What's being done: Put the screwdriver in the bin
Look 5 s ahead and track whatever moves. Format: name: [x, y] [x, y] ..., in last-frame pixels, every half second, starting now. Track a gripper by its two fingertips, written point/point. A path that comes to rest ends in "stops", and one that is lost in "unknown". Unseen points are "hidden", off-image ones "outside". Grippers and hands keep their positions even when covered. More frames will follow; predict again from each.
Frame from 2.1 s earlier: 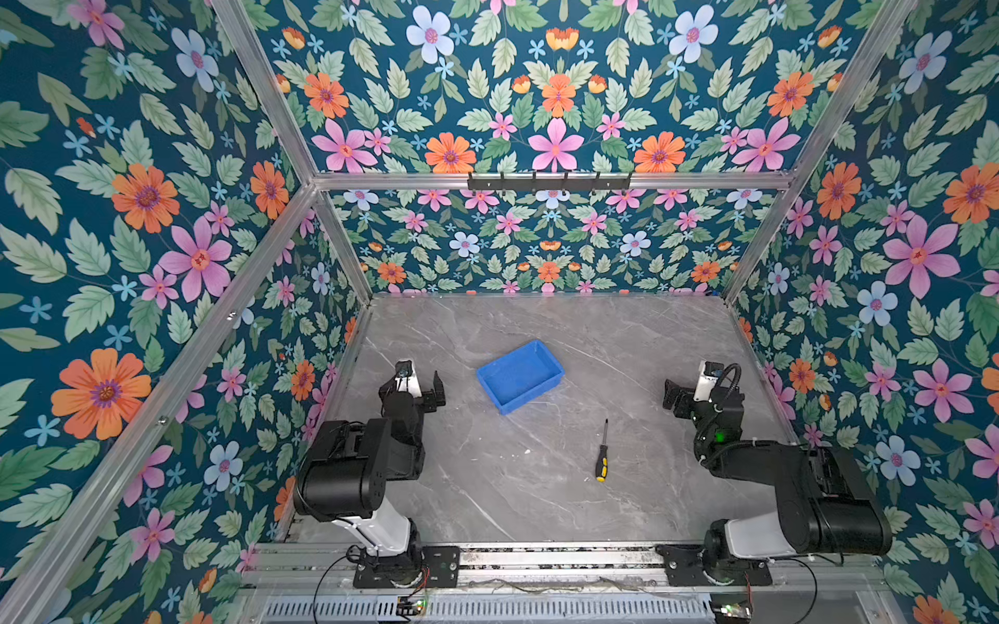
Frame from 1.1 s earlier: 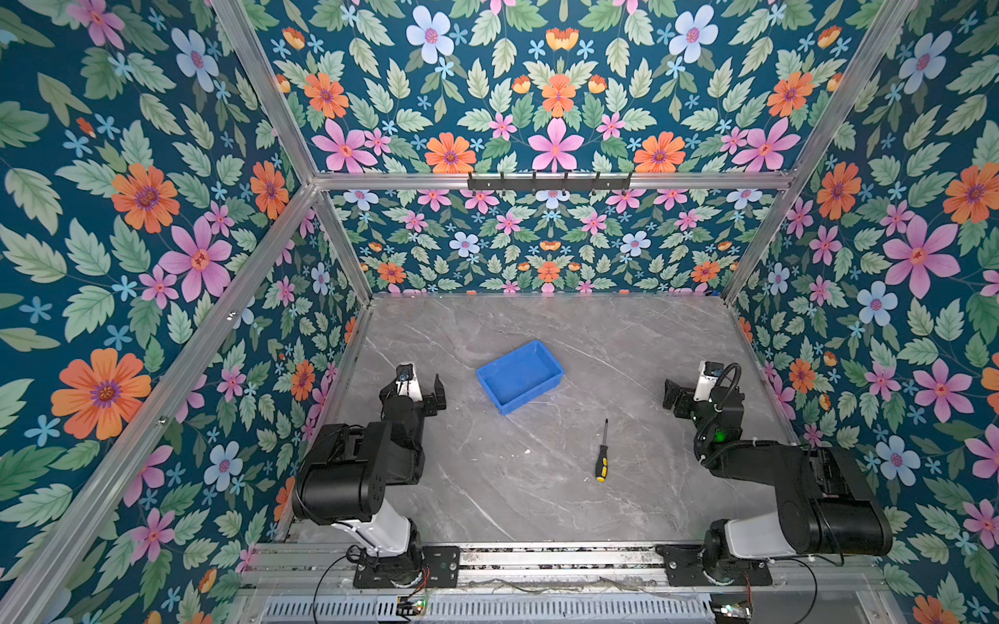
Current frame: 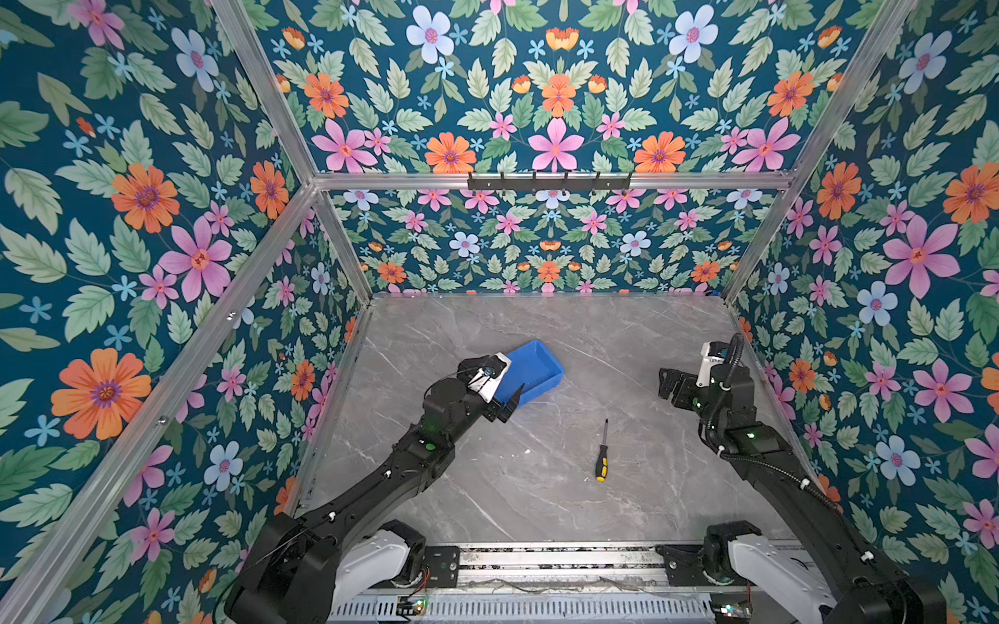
black and yellow screwdriver: [602, 457] [602, 457] [602, 457] [603, 457] [606, 457] [609, 459] [605, 438] [600, 416] [593, 399] stops
left gripper: [523, 384]/[489, 367] [563, 440]/[535, 406] [573, 456]/[548, 415] [571, 459]/[548, 418] [568, 460]/[545, 420] [568, 460]/[545, 420] [576, 435]/[549, 408] [584, 414]/[556, 401] [591, 406]/[571, 400] [596, 402]/[582, 394] [596, 401]/[587, 395]
right gripper: [660, 370]/[693, 371] [629, 398]/[654, 387] [602, 409]/[632, 409] [603, 429]/[630, 434] [607, 432]/[618, 434] [609, 432]/[615, 434] [607, 417]/[612, 415] [604, 398]/[608, 393] [597, 377]/[600, 372] stops

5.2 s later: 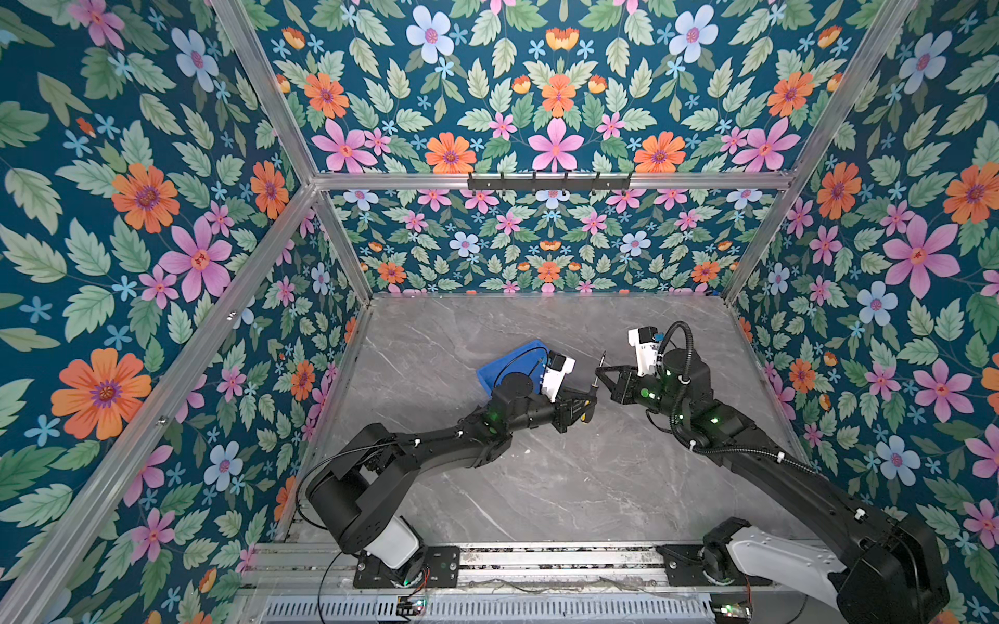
black and yellow screwdriver: [592, 396] [580, 385] [546, 365] [523, 364] [518, 372] [517, 378] [517, 383] stops
left gripper: [596, 401]/[589, 396] [584, 390]/[577, 385] [550, 370]/[542, 365] [526, 369]/[519, 364] [521, 376]/[513, 370] [520, 379]/[512, 373] [515, 377]/[502, 372] [508, 371]/[486, 369] [493, 368]/[461, 368] [451, 373]/[409, 373] [439, 378]/[395, 381]
right gripper: [595, 373]/[598, 368] [591, 374]/[609, 368] [586, 382]/[613, 369] [571, 396]/[600, 373] [563, 402]/[593, 375] [564, 400]/[595, 373] [580, 397]/[612, 378] [606, 392]/[638, 385] [637, 389]/[670, 393] [678, 390]/[715, 397] [670, 382]/[707, 388]

